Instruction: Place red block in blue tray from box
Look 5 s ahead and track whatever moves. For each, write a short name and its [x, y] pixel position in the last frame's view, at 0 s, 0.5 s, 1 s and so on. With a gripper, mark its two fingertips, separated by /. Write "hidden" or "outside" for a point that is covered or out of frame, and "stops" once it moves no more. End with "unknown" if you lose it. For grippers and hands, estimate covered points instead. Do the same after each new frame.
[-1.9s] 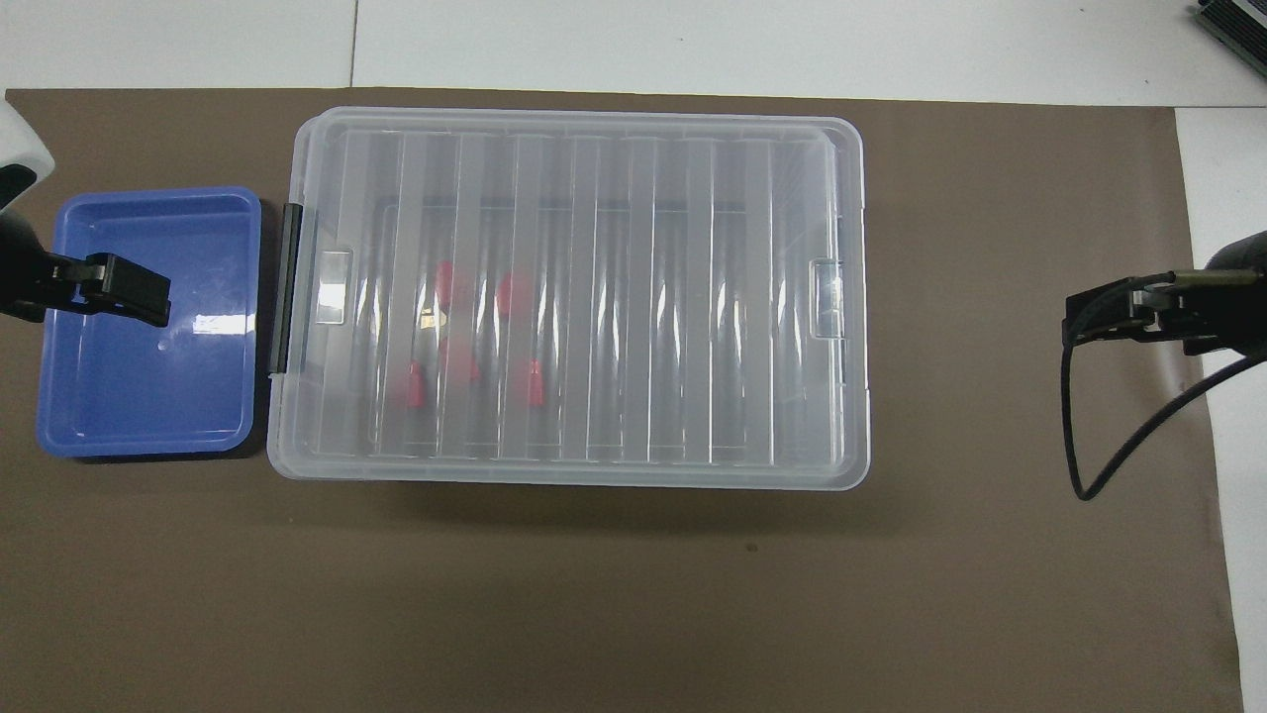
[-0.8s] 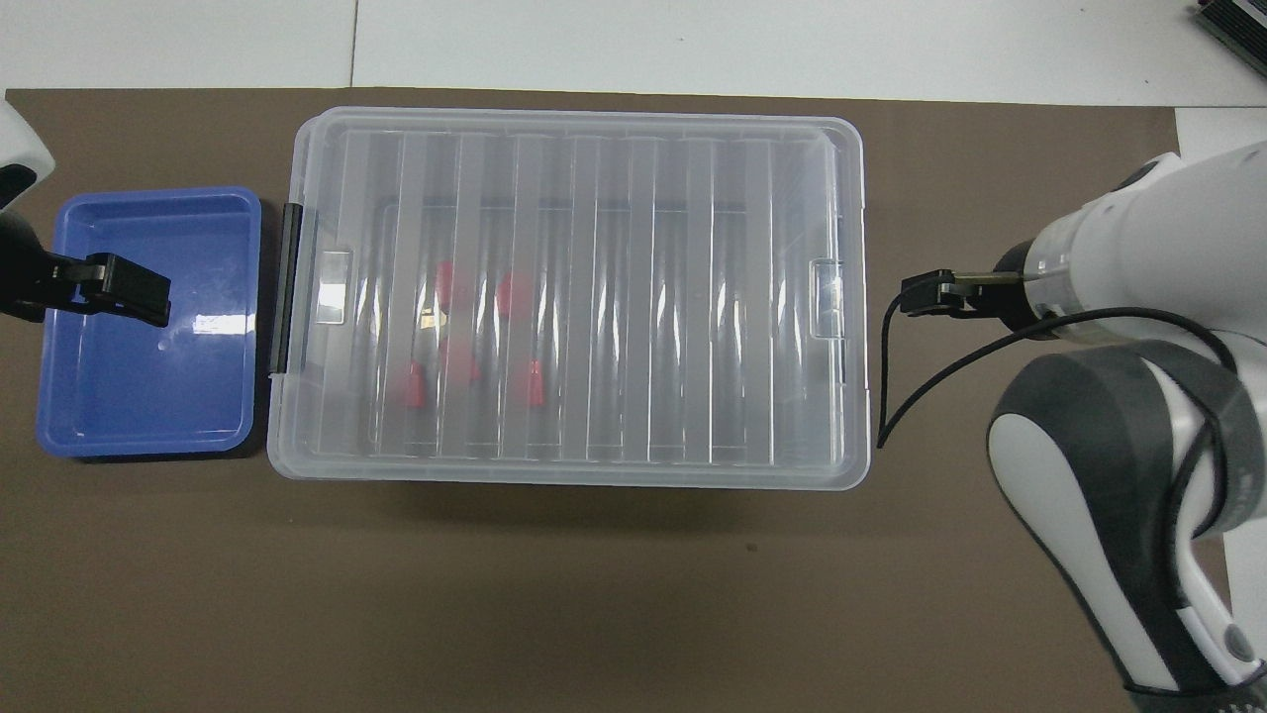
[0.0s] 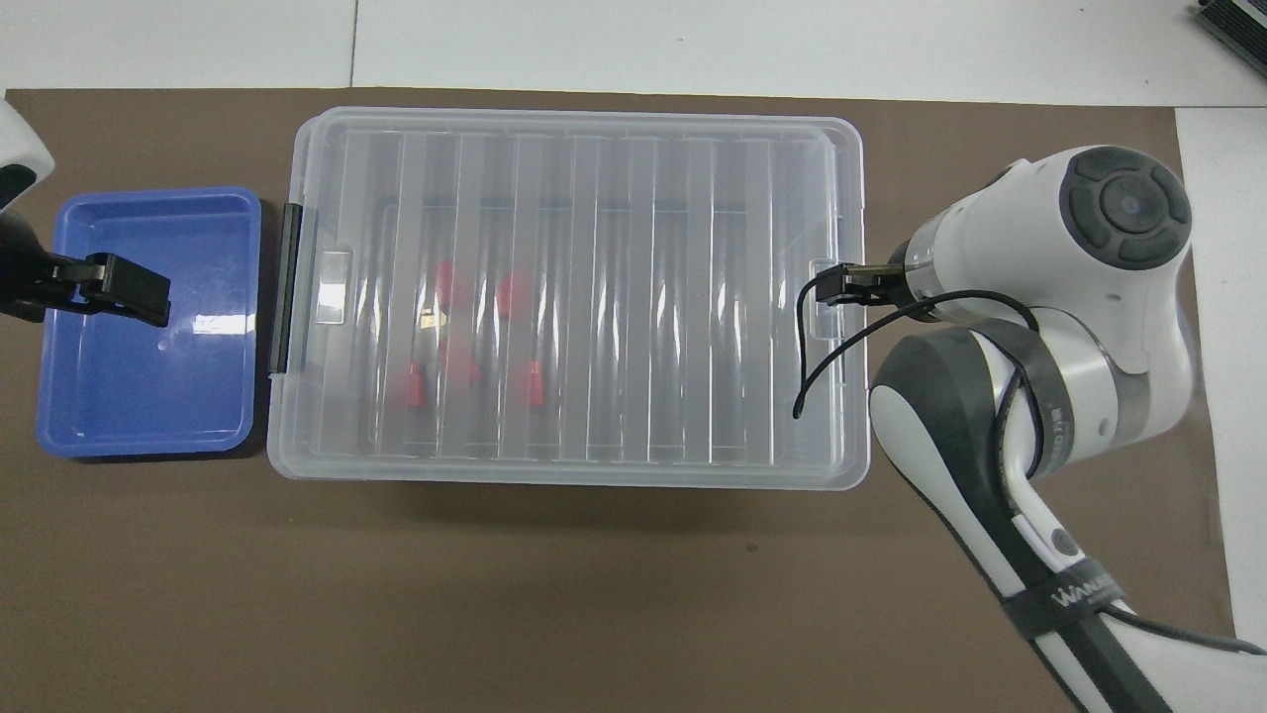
clear ribbed plastic lid: [576, 297] [578, 297] [628, 298] [686, 300] [759, 302] [794, 303] stops
robot's left gripper: [155, 311]/[37, 307] [155, 311]/[37, 307] [156, 311]/[39, 308] [145, 310]/[26, 308] [169, 306]/[50, 310] [344, 294]/[246, 324] [428, 277]/[348, 308] [451, 318]/[381, 347] [490, 339]/[423, 365] [493, 345]/[428, 368] [493, 352]/[430, 375]
robot's right gripper: [917, 300]/[835, 297] [924, 311]/[843, 310] [969, 307]/[889, 315] [1029, 302]/[952, 325] [1089, 304]/[1020, 337] [1126, 304]/[1061, 343] [1136, 304]/[1067, 342] [1136, 334]/[1046, 345] [1137, 320]/[1033, 313] [1175, 322]/[1063, 313] [1177, 345]/[1065, 335]

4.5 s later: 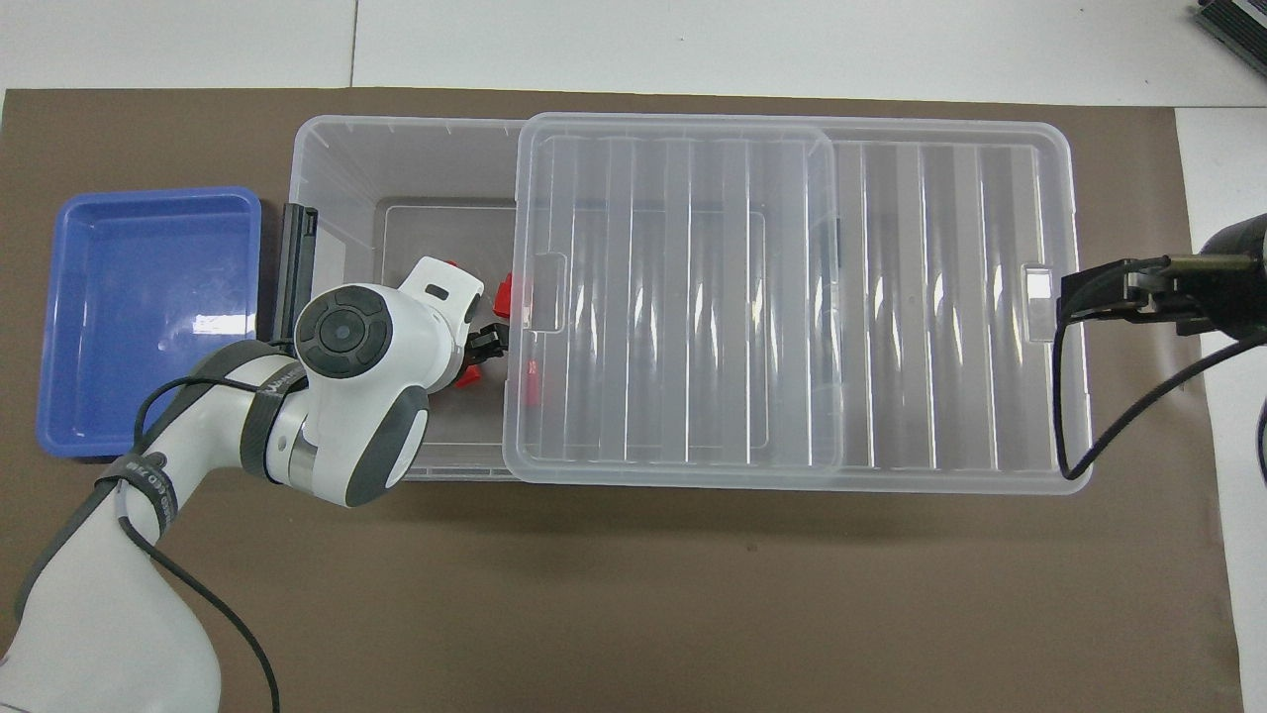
red block: [459, 362] [459, 362] [465, 362] [459, 348] [398, 334] [233, 306] [89, 281] [127, 308] [161, 325] [180, 328] [183, 329]
robot's left gripper: [493, 345]/[428, 368] [493, 352]/[430, 375] [488, 357]/[441, 374] [476, 346]/[451, 355] [423, 332]/[392, 341] [262, 309]/[226, 312] [96, 292]/[60, 290] [140, 316]/[109, 315] [178, 338]/[150, 337] [195, 335]/[169, 336] [202, 332]/[167, 335]

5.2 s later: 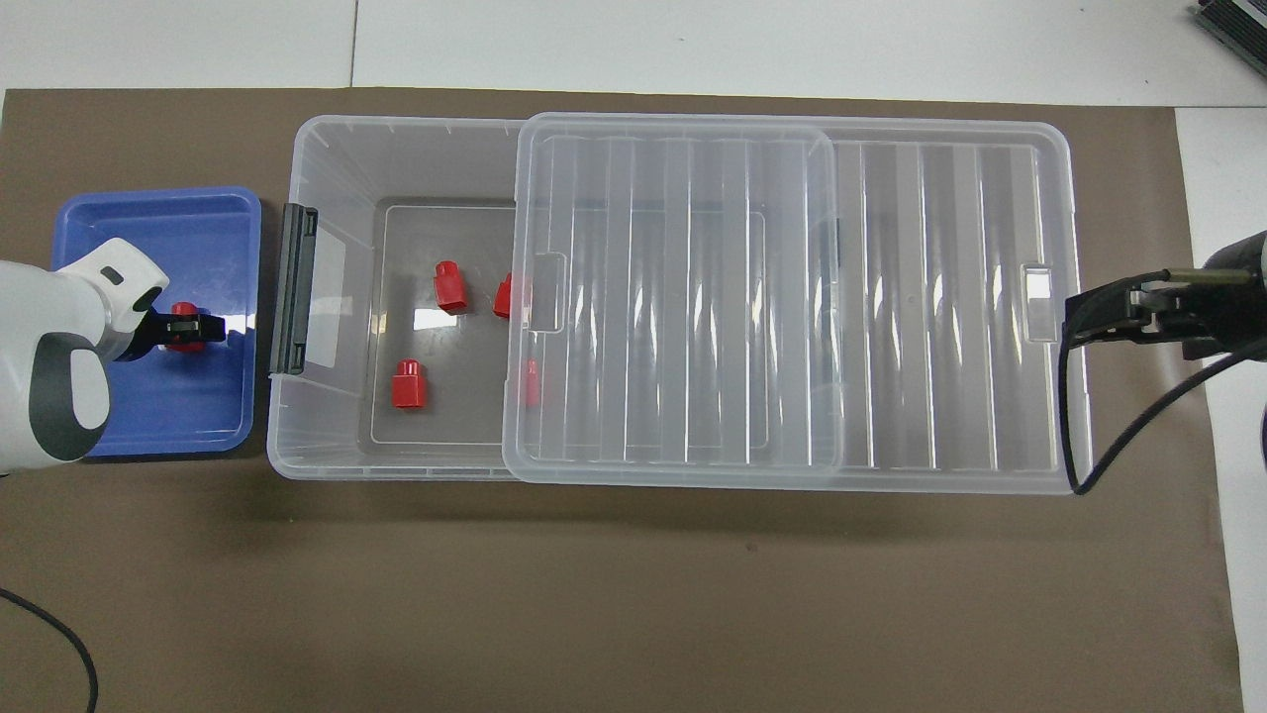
robot's left gripper: [211, 330]/[154, 334] [160, 308]/[76, 312] [141, 317]/[41, 314] [145, 322]/[40, 314] [179, 328]/[74, 317] [161, 325]/[53, 314] [164, 327]/[57, 316] [162, 329]/[54, 318] stops
robot's right gripper: [1180, 346]/[1068, 336] [1180, 347]/[1068, 337] [1181, 347]/[1069, 336] [1183, 347]/[1072, 336] [1195, 347]/[1083, 335] [1195, 343]/[1084, 331] [1162, 304]/[1122, 297] [1122, 266]/[1121, 266] [1081, 258]/[1080, 258] stops

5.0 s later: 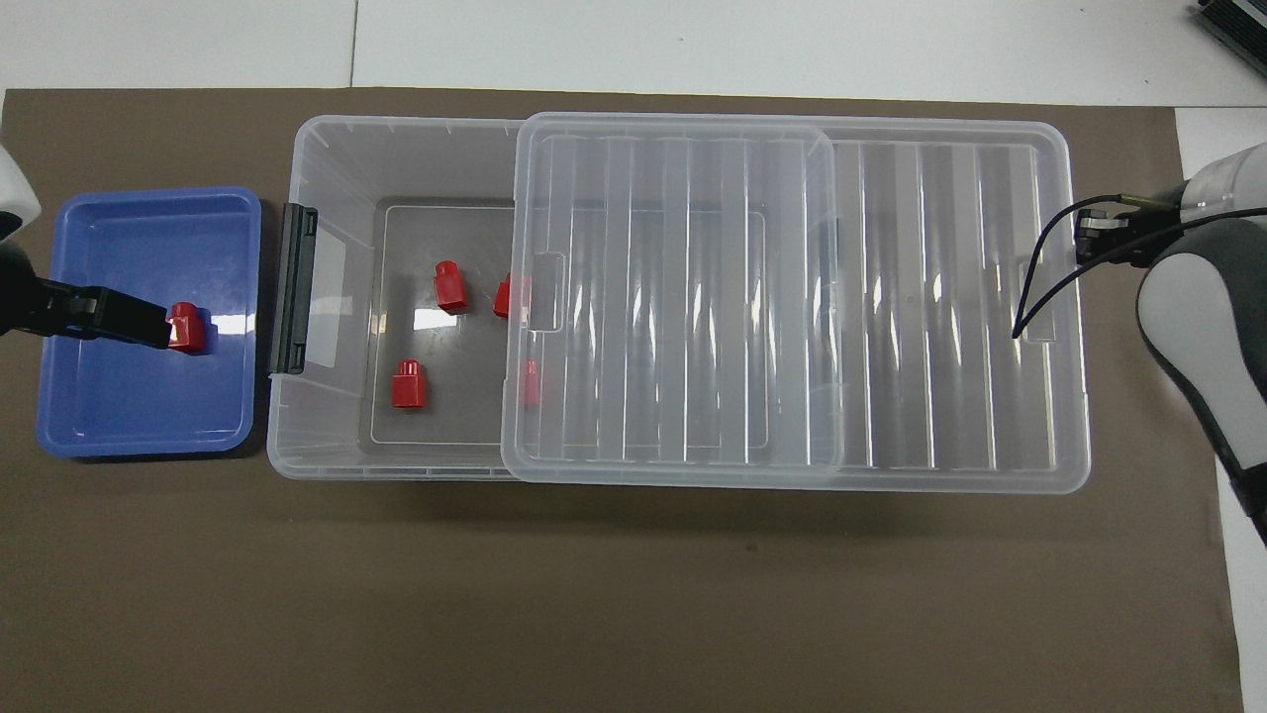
clear ribbed plastic lid: [794, 303] [778, 301] [715, 300] [653, 299] [603, 297] [578, 297] stops
robot's right gripper: [1080, 256]/[1079, 256] [1060, 256]/[1060, 256] [1000, 268]/[1000, 268] [930, 280]/[930, 280] [887, 294]/[886, 294] [872, 300]/[871, 300] [869, 301]/[868, 301] [883, 303]/[882, 303] [953, 295]/[952, 295] [1085, 299]/[1019, 289] [1185, 316]/[1071, 297]

